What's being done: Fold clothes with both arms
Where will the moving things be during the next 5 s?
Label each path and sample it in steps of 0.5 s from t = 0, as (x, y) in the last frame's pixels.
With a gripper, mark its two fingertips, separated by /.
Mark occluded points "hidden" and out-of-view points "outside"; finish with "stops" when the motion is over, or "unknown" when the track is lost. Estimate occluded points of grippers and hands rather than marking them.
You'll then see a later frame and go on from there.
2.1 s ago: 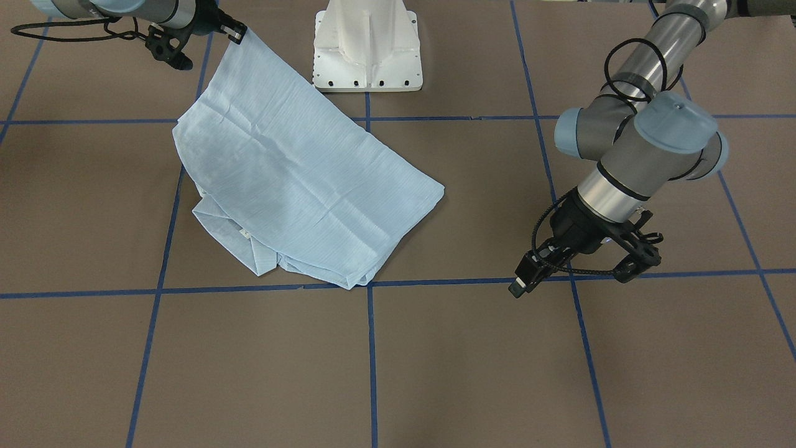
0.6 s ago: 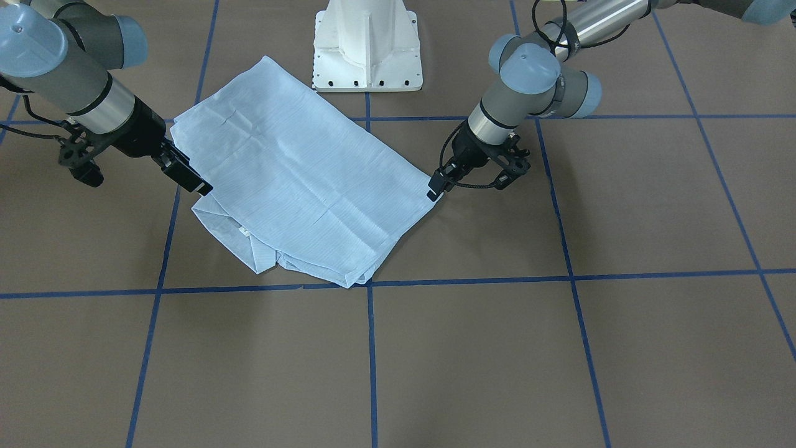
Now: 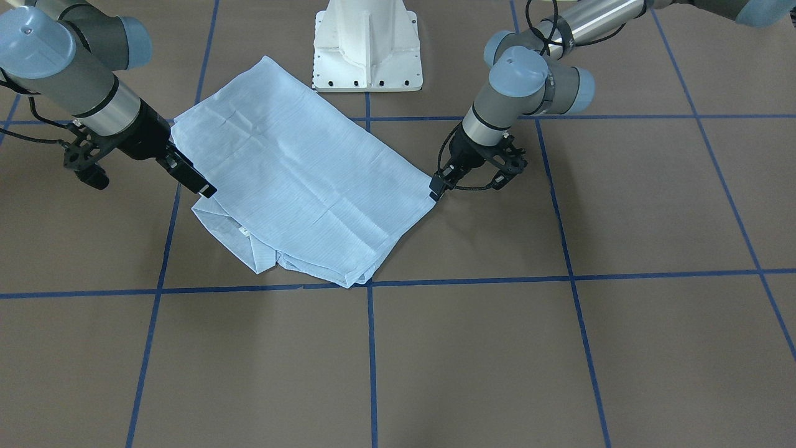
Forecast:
light blue shirt: (302, 182) (302, 182) (315, 196) (329, 211) (342, 227) (354, 238) (365, 249) stops
robot's left gripper: (447, 188)/(433, 199) (445, 188)/(433, 198) (441, 192)/(436, 195) (449, 211)/(449, 212) (474, 300)/(474, 300) (486, 354)/(483, 355) (511, 323)/(498, 331) (529, 301)/(517, 308) stops
robot's right gripper: (213, 193)/(190, 169) (215, 195)/(192, 170) (220, 195)/(196, 171) (228, 195)/(204, 172) (232, 195)/(207, 172) (258, 192)/(232, 173) (306, 177)/(279, 160) (332, 158)/(308, 139) (334, 147)/(312, 128) (327, 147)/(308, 127) (321, 144)/(302, 123)

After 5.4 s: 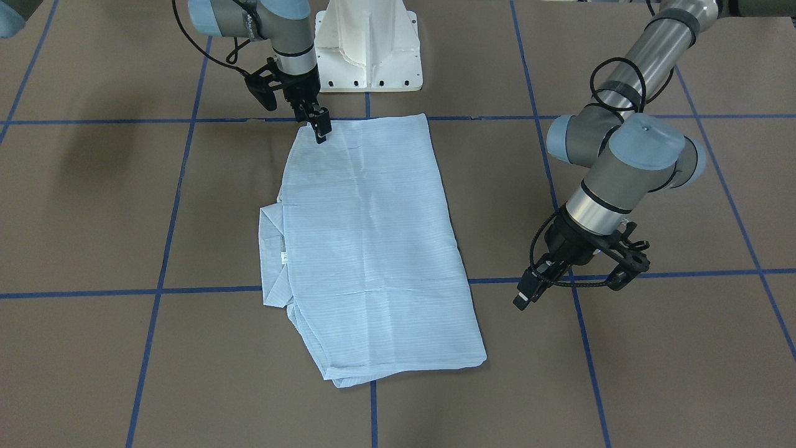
robot's left gripper: (530, 300)/(518, 307) (529, 300)/(517, 307) (528, 300)/(516, 307) (525, 296)/(513, 303) (479, 212)/(469, 218) (439, 146)/(429, 153) (434, 129)/(422, 136) (430, 121)/(418, 129) (428, 118)/(417, 125) (426, 117)/(418, 123) (420, 117)/(420, 117)
robot's right gripper: (321, 142)/(302, 123) (319, 141)/(304, 125) (316, 136)/(310, 130) (314, 131)/(314, 131) stops

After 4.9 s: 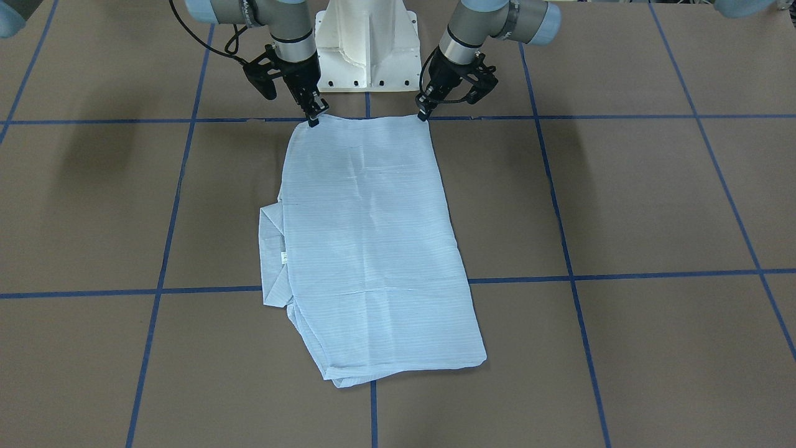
light blue shirt: (369, 253) (369, 250) (370, 252) (371, 263) (372, 274) (374, 284) (376, 292) (377, 299) (378, 303) (379, 308) (379, 310)
robot's left gripper: (421, 119)/(421, 119) (416, 103)/(416, 103) (433, 116)/(433, 116) (445, 149)/(445, 149) (445, 184)/(445, 184) (450, 226)/(450, 226) (465, 285)/(465, 285) (475, 330)/(475, 330) (477, 345)/(477, 345) (476, 354)/(476, 354) (477, 357)/(476, 358)
robot's right gripper: (314, 126)/(314, 125) (317, 121)/(316, 120) (306, 130)/(306, 130) (298, 158)/(297, 158) (305, 180)/(305, 179) (319, 225)/(319, 225) (328, 290)/(327, 290) (326, 328)/(325, 328) (324, 342)/(323, 342) (322, 350)/(321, 350) (329, 359)/(318, 347)

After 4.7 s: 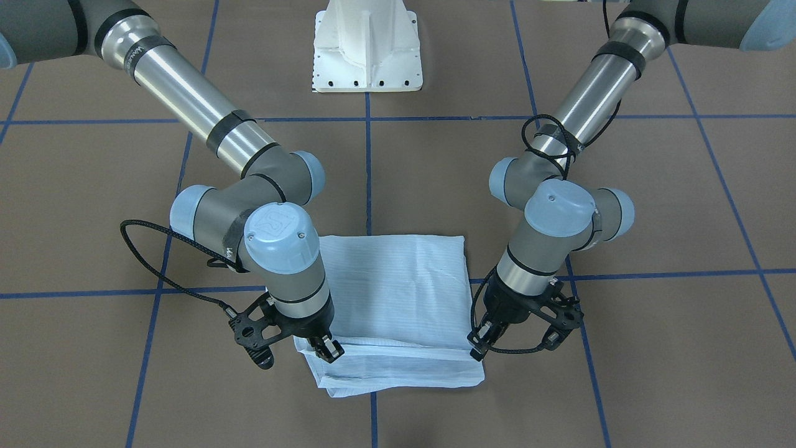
robot's left gripper: (476, 357)/(476, 357) (482, 356)/(473, 363) (513, 351)/(499, 359) (602, 313)/(585, 312) (712, 270)/(683, 262) outside/(754, 227) outside outside outside stops
robot's right gripper: (322, 352)/(321, 351) (331, 366)/(310, 343) (295, 373)/(261, 340) (192, 341)/(152, 318) (76, 293)/(25, 288) outside outside outside outside outside outside

